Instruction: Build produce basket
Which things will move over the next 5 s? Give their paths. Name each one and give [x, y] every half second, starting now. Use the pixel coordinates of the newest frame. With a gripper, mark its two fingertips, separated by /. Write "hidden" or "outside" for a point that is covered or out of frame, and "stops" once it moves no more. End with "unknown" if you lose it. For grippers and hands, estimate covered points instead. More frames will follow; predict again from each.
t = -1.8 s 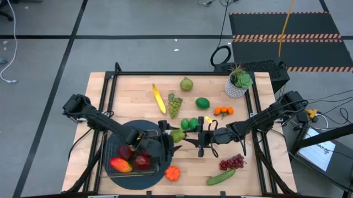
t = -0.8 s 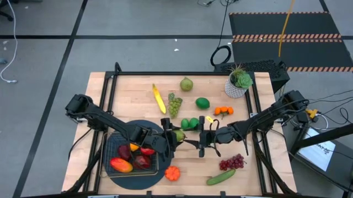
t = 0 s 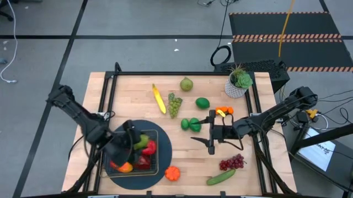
green pear: [141, 142] [125, 148] [121, 147] [119, 143] [117, 143] stops
robot's left gripper: [145, 133]/[148, 146] [130, 140]/[131, 153] [124, 139]/[125, 152] [119, 135]/[123, 149] [121, 139]/[123, 153] [129, 138]/[131, 150] [137, 126]/[140, 137] [143, 113]/[146, 123] [144, 104]/[147, 113] [148, 107]/[149, 116] [148, 105]/[150, 114]
robot's right gripper: [191, 137]/[191, 124] [191, 136]/[191, 123] [191, 136]/[191, 123] [191, 137]/[191, 124] [191, 137]/[191, 124] [191, 137]/[191, 124] [190, 133]/[192, 121] [192, 129]/[196, 120] [194, 116]/[199, 108] [189, 120]/[191, 111] [178, 131]/[182, 122]

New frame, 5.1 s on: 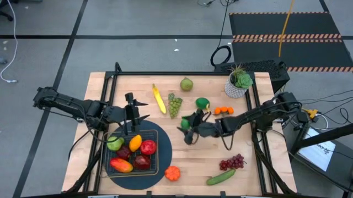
green pear: [186, 84] [186, 84] [186, 84] [186, 84] [187, 84] [188, 85] [188, 85] [188, 86] [186, 91] [191, 109] [193, 133]
robot's left gripper: [148, 105]/[150, 115] [148, 105]/[150, 115] [148, 105]/[150, 115] [148, 105]/[150, 115] [148, 106]/[150, 116] [148, 106]/[150, 116] [148, 106]/[150, 116] [148, 106]/[150, 116] [148, 107]/[150, 117] [149, 108]/[150, 118] [154, 126]/[152, 137]
robot's right gripper: [177, 126]/[182, 117] [176, 99]/[179, 90] [184, 84]/[188, 73] [182, 86]/[184, 77] [182, 87]/[185, 78] [184, 87]/[187, 79] [183, 88]/[186, 80] [183, 88]/[186, 81] [181, 92]/[183, 85] [186, 111]/[186, 101] [192, 140]/[188, 129]

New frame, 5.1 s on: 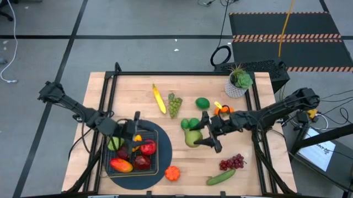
green pear: [193, 137] [197, 145] [199, 145] [201, 148] [202, 151] [202, 152] [201, 153] stops
robot's left gripper: [155, 131]/[153, 143] [167, 142]/[165, 154] [167, 144]/[165, 157] [169, 138]/[166, 156] [168, 135]/[167, 151] [174, 139]/[174, 153] [184, 140]/[185, 152] [184, 141]/[184, 152] [185, 139]/[185, 150] [189, 140]/[189, 148] [189, 141]/[189, 147]
robot's right gripper: [194, 142]/[190, 131] [201, 151]/[195, 138] [205, 150]/[198, 136] [208, 157]/[201, 143] [208, 157]/[201, 144] [207, 158]/[200, 144] [206, 159]/[198, 146] [205, 159]/[198, 146] stops

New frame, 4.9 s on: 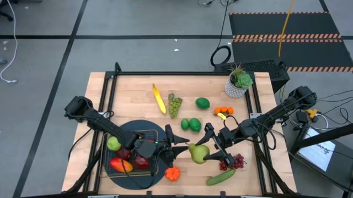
green pear: [199, 153] [198, 152] [193, 151] [174, 158] [158, 166] [155, 161] [156, 150] [157, 138] [158, 135] [157, 150] [146, 154]
robot's left gripper: [189, 141]/[189, 147] [189, 143]/[189, 145] [185, 141]/[185, 141] [164, 146]/[164, 147] [149, 155]/[149, 155] [148, 156]/[148, 157] [148, 151]/[148, 151] [146, 132]/[146, 133] [147, 135]/[148, 137] [147, 147]/[147, 147] [134, 148]/[134, 148]
robot's right gripper: [203, 158]/[196, 146] [203, 158]/[196, 146] [204, 160]/[195, 145] [208, 157]/[199, 141] [207, 155]/[199, 139] stops

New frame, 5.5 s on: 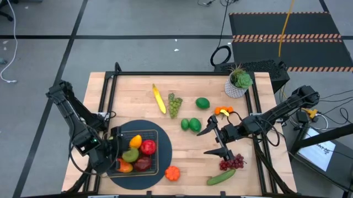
robot's left gripper: [130, 148]/[130, 149] [131, 151]/[131, 152] [139, 148]/[139, 149] [144, 142]/[144, 143] [146, 138]/[146, 139] [148, 133]/[148, 134] [152, 128]/[152, 129] stops
robot's right gripper: [203, 152]/[197, 136] [203, 152]/[197, 136] [196, 139]/[195, 124] [195, 138]/[195, 123] [194, 136]/[195, 122] [189, 149]/[190, 135] [174, 172]/[173, 156] [172, 183]/[170, 165] [174, 185]/[172, 167] [172, 183]/[171, 166] [173, 182]/[171, 166]

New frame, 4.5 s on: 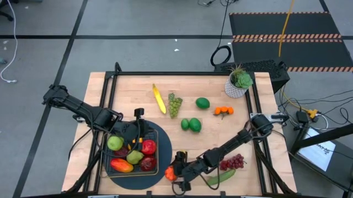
small orange pumpkin: [172, 173] [173, 174] [173, 174] [173, 174] [172, 174] [178, 172] [190, 161] [199, 146] [200, 140] stops
robot's left gripper: [153, 129]/[153, 130] [153, 129]/[153, 130] [153, 129]/[153, 130] [153, 129]/[153, 130] [153, 129]/[153, 130] [154, 129]/[153, 130] [155, 130]/[155, 131] [160, 131]/[160, 132] [161, 139]/[160, 142] [166, 138]/[163, 150] [165, 138]/[163, 150]
robot's right gripper: [172, 183]/[171, 166] [173, 182]/[171, 166] [173, 182]/[171, 166] [173, 183]/[171, 167] [172, 180]/[171, 167] [177, 181]/[174, 166] [192, 167]/[189, 150] [202, 149]/[199, 134] [201, 145]/[200, 130] [195, 150]/[196, 134] [199, 148]/[202, 131]

